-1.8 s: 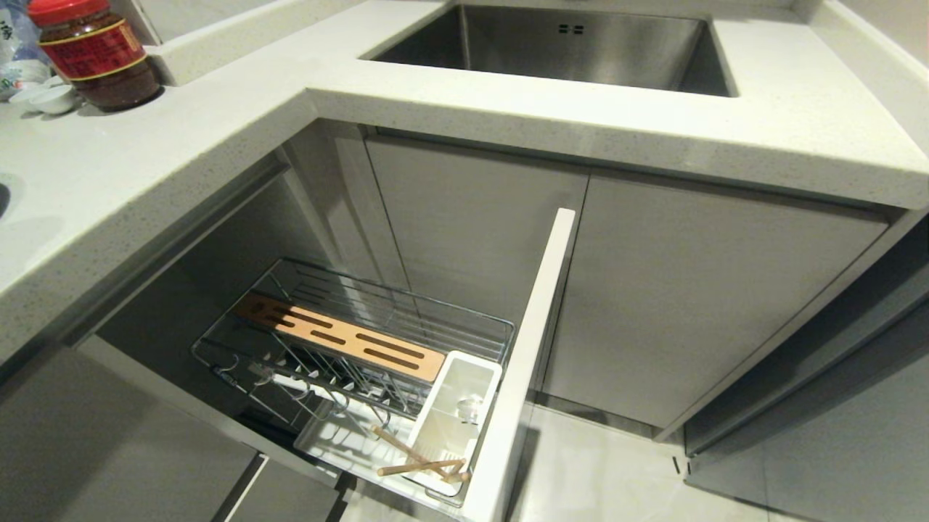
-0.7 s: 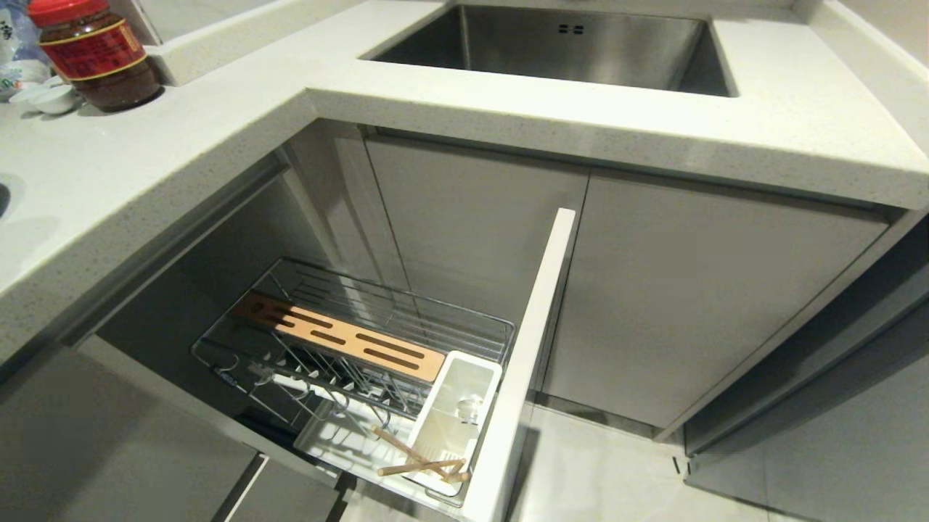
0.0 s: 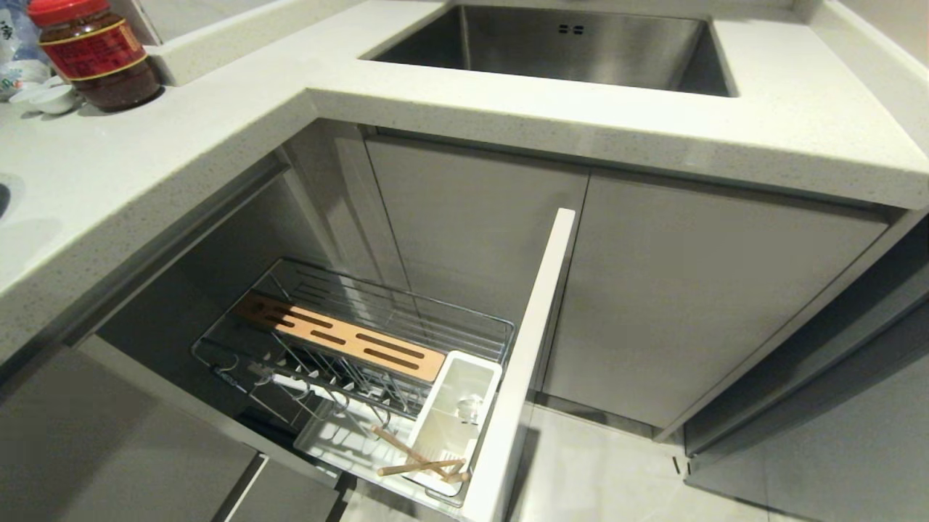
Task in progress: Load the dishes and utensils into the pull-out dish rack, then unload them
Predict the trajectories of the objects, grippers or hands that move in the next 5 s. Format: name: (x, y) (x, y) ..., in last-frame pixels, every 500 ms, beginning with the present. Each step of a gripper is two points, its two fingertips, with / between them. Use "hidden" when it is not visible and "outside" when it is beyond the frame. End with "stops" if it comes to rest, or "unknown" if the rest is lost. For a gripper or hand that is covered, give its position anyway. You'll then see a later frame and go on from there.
pull-out dish rack drawer: (402, 386) (402, 386) (402, 386) (402, 386) (402, 386) (402, 386) (402, 386) (402, 386) (403, 387) (410, 397) (417, 407)

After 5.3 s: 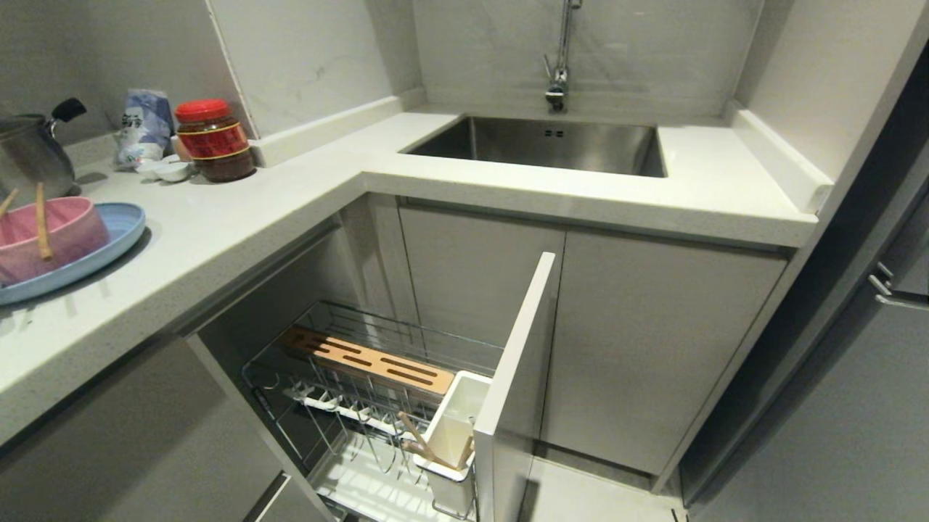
pull-out dish rack drawer: (421, 412) (430, 424) (434, 433) (437, 438) (437, 438) (437, 438) (437, 438) (437, 438) (437, 438) (437, 438) (425, 436)
robot's left gripper: outside outside outside outside outside outside outside (469, 274)/(470, 274) (541, 384)/(542, 384) (527, 381)/(528, 381) (507, 373)/(508, 373)

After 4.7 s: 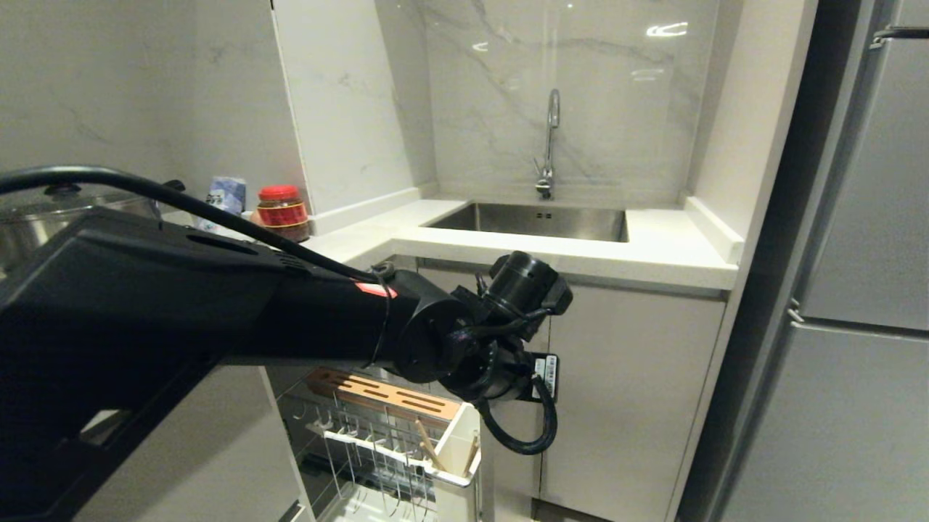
pull-out dish rack drawer: (437, 438) (419, 435) (402, 432) (380, 426) (363, 417) (353, 411) (350, 410) (348, 409) (341, 405) (336, 402) (333, 401)
robot's left gripper: (521, 380)/(522, 381) (496, 367)/(498, 367) (462, 353)/(463, 353) (421, 338)/(422, 338) (358, 322)/(359, 322) (362, 299)/(363, 299) (375, 298)/(376, 299) (366, 320)/(367, 320) (349, 325)/(349, 325) (332, 319)/(332, 320) (345, 316)/(346, 317)

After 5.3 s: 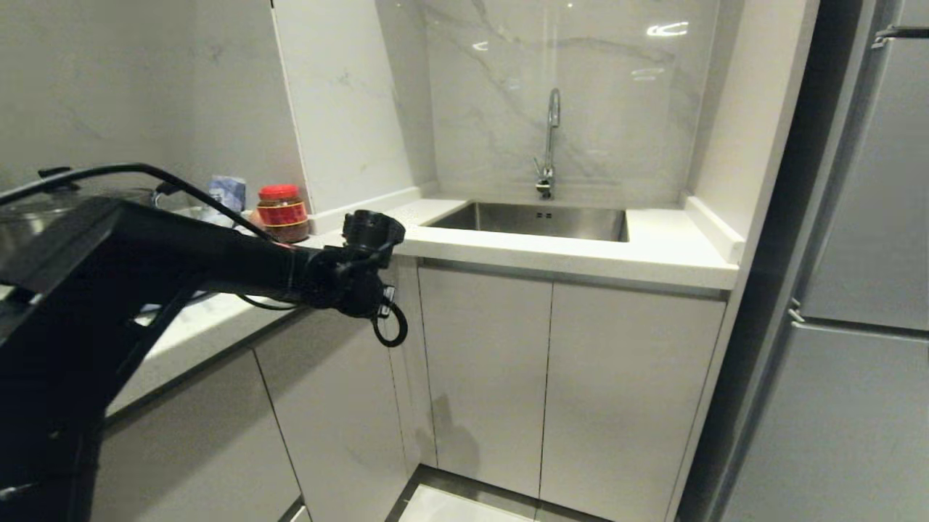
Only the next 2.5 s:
robot's left gripper: (352, 299)/(353, 299) (300, 205)/(301, 205) (55, 183)/(57, 183) outside outside outside

